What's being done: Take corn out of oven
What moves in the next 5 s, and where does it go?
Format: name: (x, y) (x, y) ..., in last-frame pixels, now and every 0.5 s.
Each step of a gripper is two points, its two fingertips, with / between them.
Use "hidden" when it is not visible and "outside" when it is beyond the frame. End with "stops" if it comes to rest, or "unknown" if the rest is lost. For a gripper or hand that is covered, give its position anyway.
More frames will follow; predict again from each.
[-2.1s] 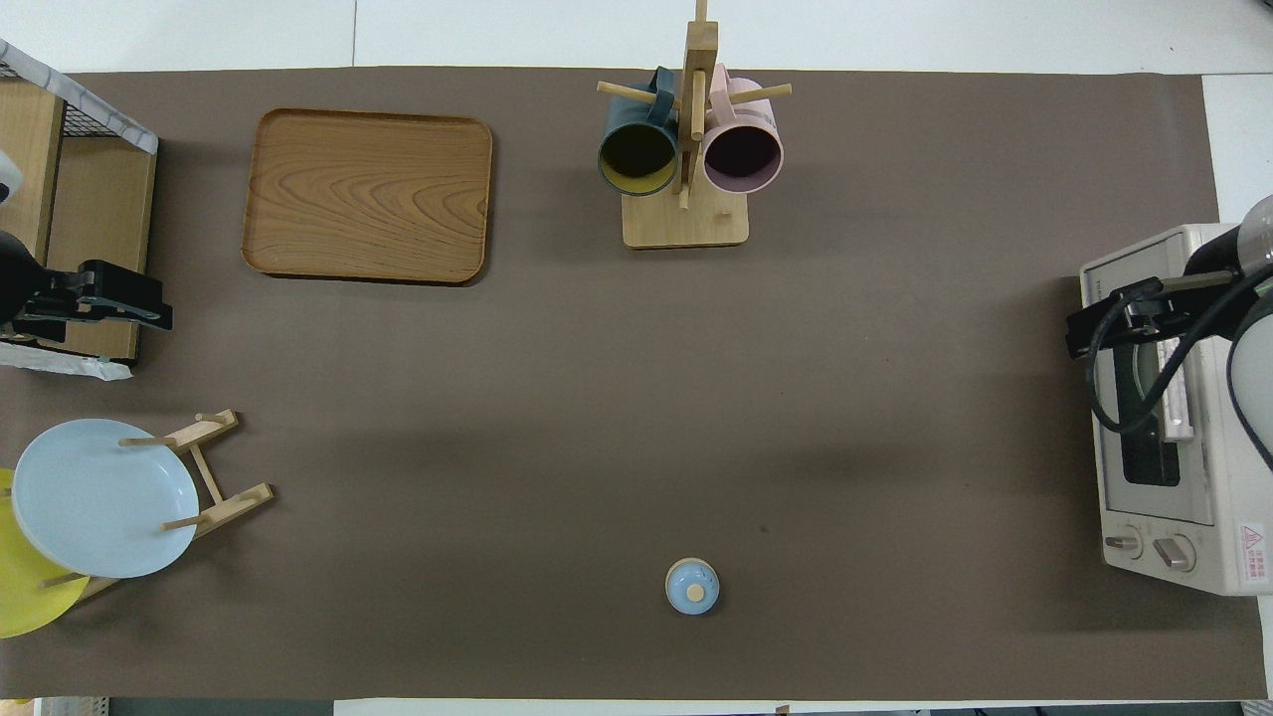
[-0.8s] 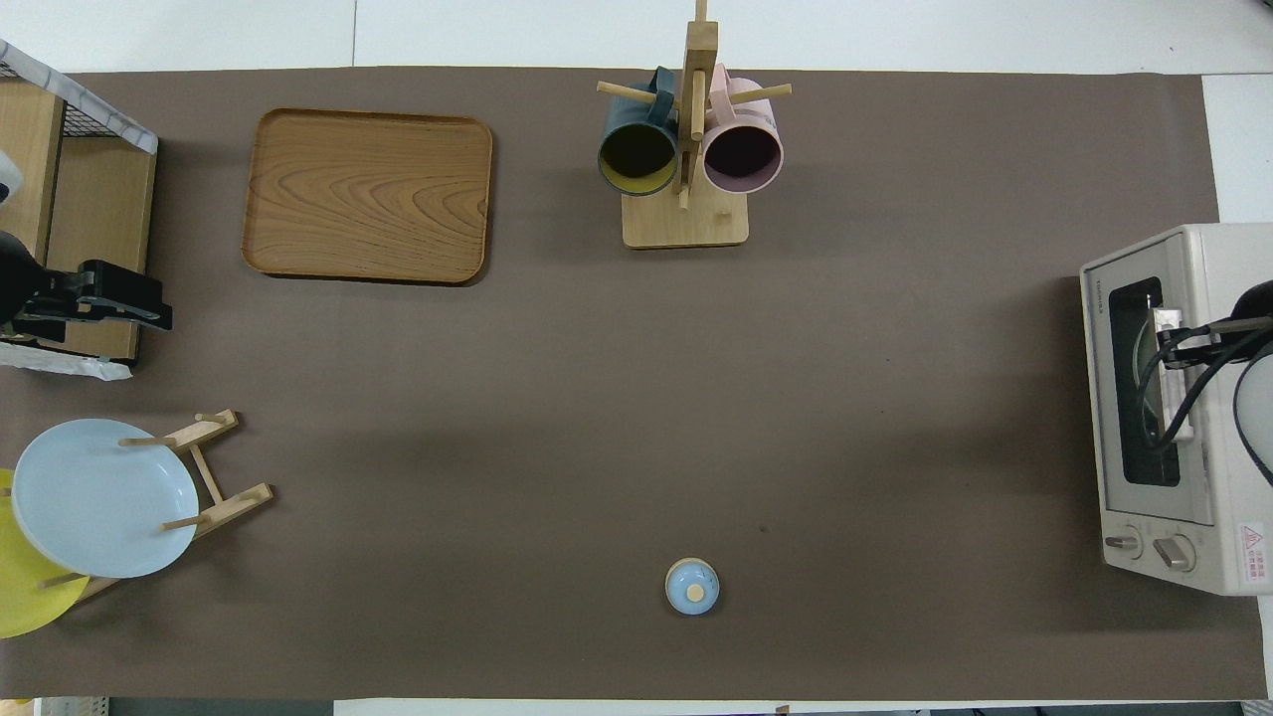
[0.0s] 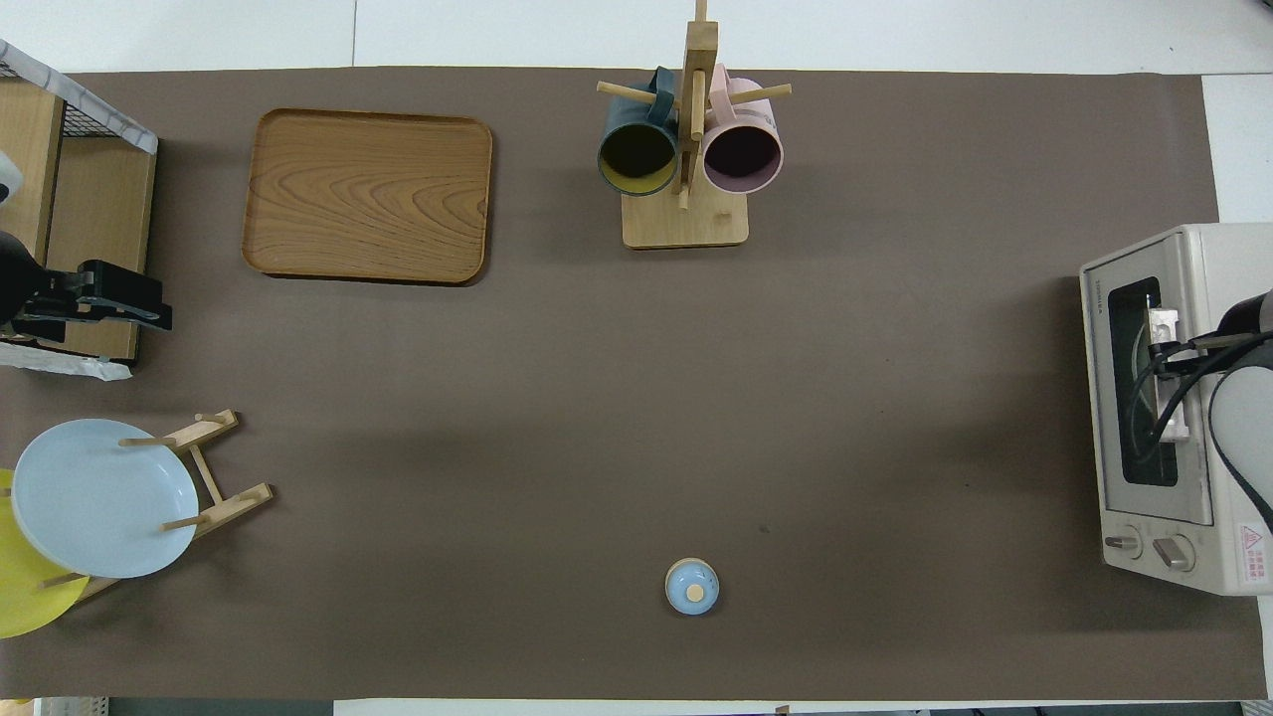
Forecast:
toaster oven door: (1148, 382) (1108, 385) (1067, 387) (1034, 390) stops
light green plate: hidden hidden hidden hidden hidden hidden (1124, 360) (1120, 360) hidden (716, 374) (660, 373)
yellow corn cob: hidden hidden hidden hidden hidden hidden hidden (1126, 356) hidden (733, 374) (672, 374)
robot's right gripper: (1167, 365)/(1167, 365) (1076, 366)/(1075, 366) (981, 363)/(980, 364) (953, 369)/(952, 369) (942, 354)/(942, 354) (1056, 362)/(1017, 364) (1067, 371)/(1033, 373) (1050, 381)/(1046, 381) (886, 355)/(884, 356) (623, 385)/(620, 385) (599, 366)/(584, 366)

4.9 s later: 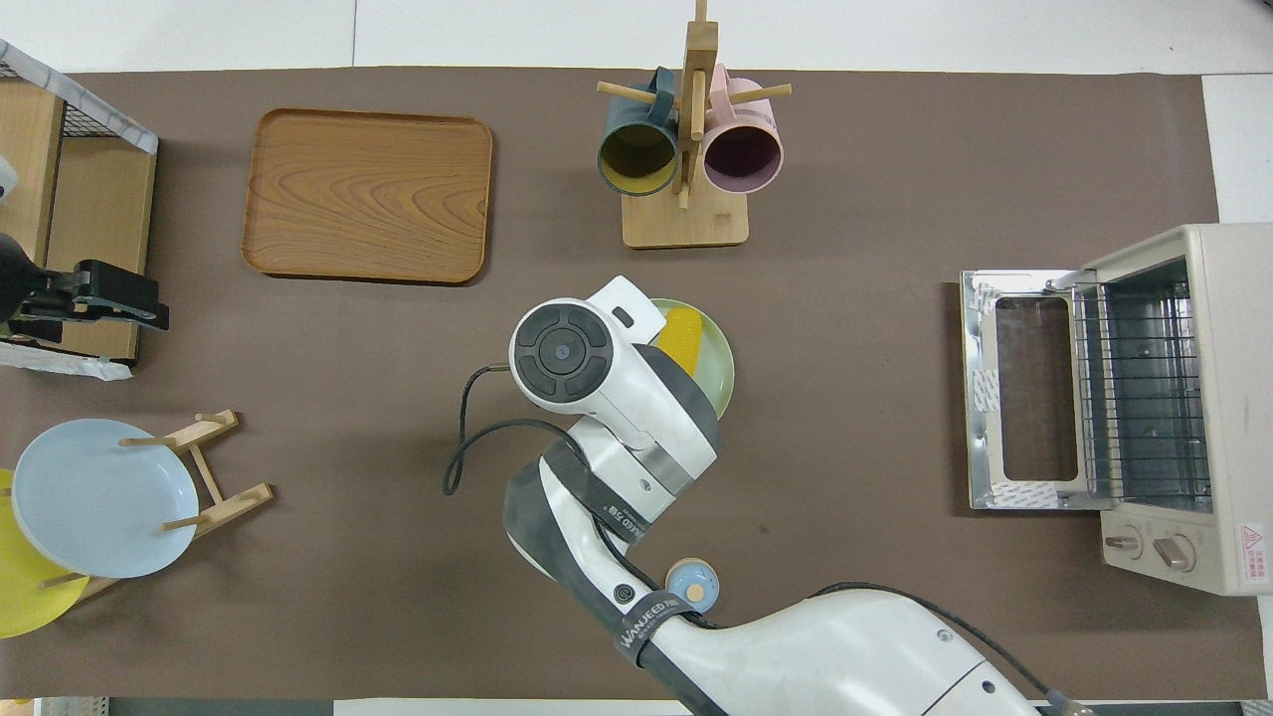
toaster oven door: (1032, 390) (1032, 390) (1032, 390) (1032, 390) hidden (1148, 382) stops
yellow corn cob: (672, 374) hidden (658, 374) (658, 374) (658, 374) (658, 374) (655, 366) (519, 282) (347, 203) (341, 171) (347, 174)
robot's left gripper: (155, 315)/(54, 328) (160, 313)/(58, 325) (384, 327)/(291, 334) (625, 361)/(547, 360) (690, 382)/(619, 376) (701, 388)/(632, 381) (680, 389)/(639, 387) (543, 291)/(498, 299) (363, 223)/(321, 231) (363, 189)/(325, 195) (371, 193)/(314, 198)
robot's right gripper: (594, 372)/(586, 372) (696, 322)/(669, 326) (862, 349)/(862, 349) (945, 367)/(944, 367) (1007, 361)/(1006, 361) (1161, 364)/(1160, 364) (1128, 347)/(1101, 351) (1102, 307)/(1005, 323) (1094, 310)/(995, 328) (1161, 325)/(1057, 335) (1169, 325)/(1065, 334)

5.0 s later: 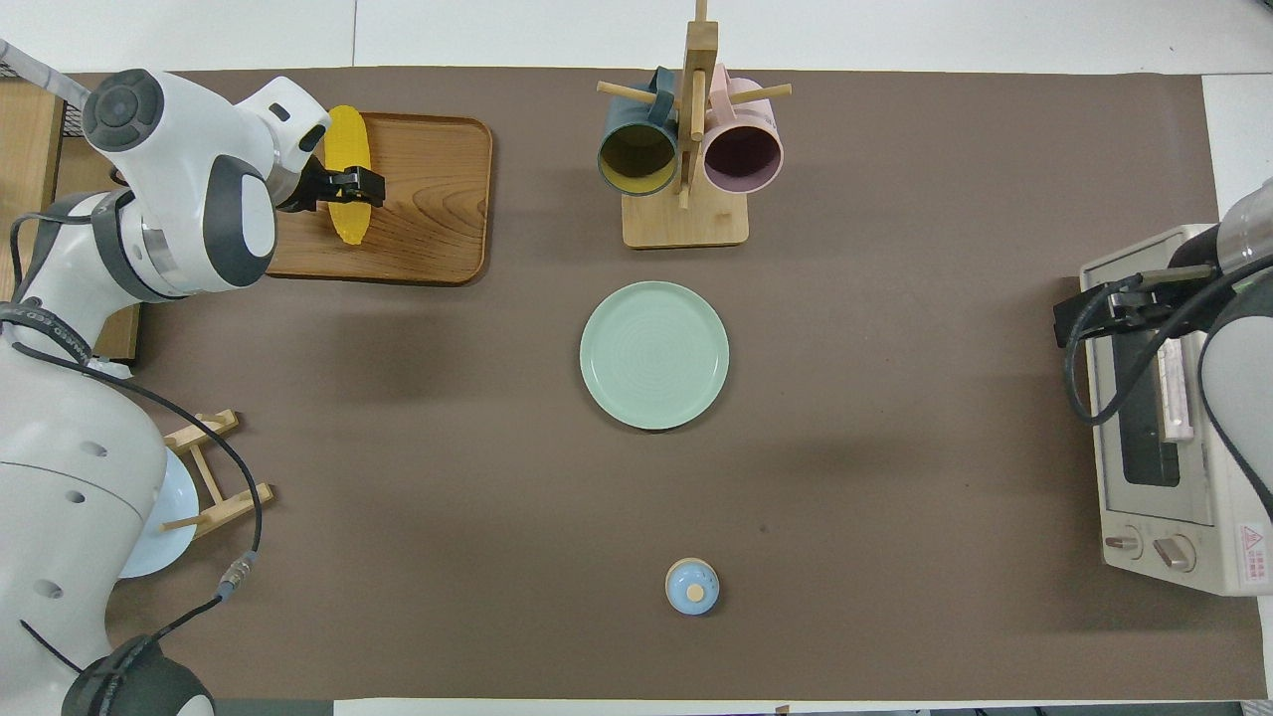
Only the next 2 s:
robot's left gripper: (372, 193)/(310, 198) (263, 201)/(185, 211) (117, 274)/(13, 292) (116, 325)/(10, 341) (141, 323)/(36, 335)

